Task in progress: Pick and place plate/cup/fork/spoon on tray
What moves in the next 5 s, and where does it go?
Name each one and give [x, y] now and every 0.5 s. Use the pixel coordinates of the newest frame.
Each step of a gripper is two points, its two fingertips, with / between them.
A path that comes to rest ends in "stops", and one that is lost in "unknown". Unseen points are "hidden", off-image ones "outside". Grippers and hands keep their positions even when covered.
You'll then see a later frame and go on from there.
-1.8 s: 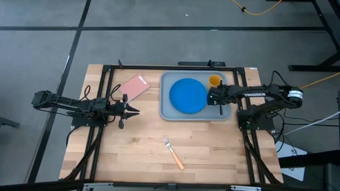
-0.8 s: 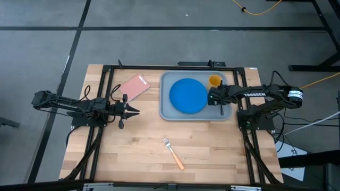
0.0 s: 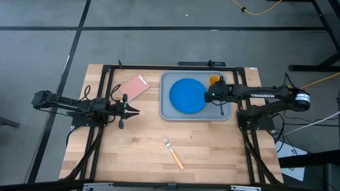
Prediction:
robot's right gripper: [213, 94]/[216, 94] [210, 89]/[213, 89] [213, 84]/[216, 83] [194, 95]/[196, 94] [178, 122]/[180, 120] [168, 141]/[170, 139] [170, 151]/[172, 148] [171, 151]/[173, 149] [171, 153]/[174, 151] [171, 157]/[173, 155] [175, 153]/[177, 151]

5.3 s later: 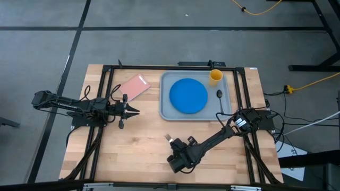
fork with orange handle: [176, 149] [183, 142] [200, 114] [212, 105] [212, 99] [212, 101] stops
robot's right gripper: [179, 149]/[180, 148] [183, 141]/[185, 140] [198, 116]/[200, 115] [211, 105]/[212, 105] [212, 99]/[213, 99] [211, 100]/[213, 100] [210, 99]/[214, 99] [204, 109]/[206, 108] [199, 131]/[199, 128] [209, 128]/[208, 125] [214, 125]/[213, 122]

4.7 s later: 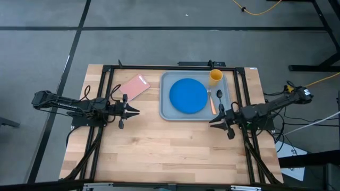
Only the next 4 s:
robot's left gripper: [140, 112]/[140, 113] [140, 112]/[140, 113] [140, 112]/[140, 113] [140, 112]/[140, 113] [137, 108]/[137, 110] [135, 109]/[135, 110] stops
robot's right gripper: [210, 126]/[209, 122] [217, 127]/[215, 123] [216, 122]/[215, 118] stops

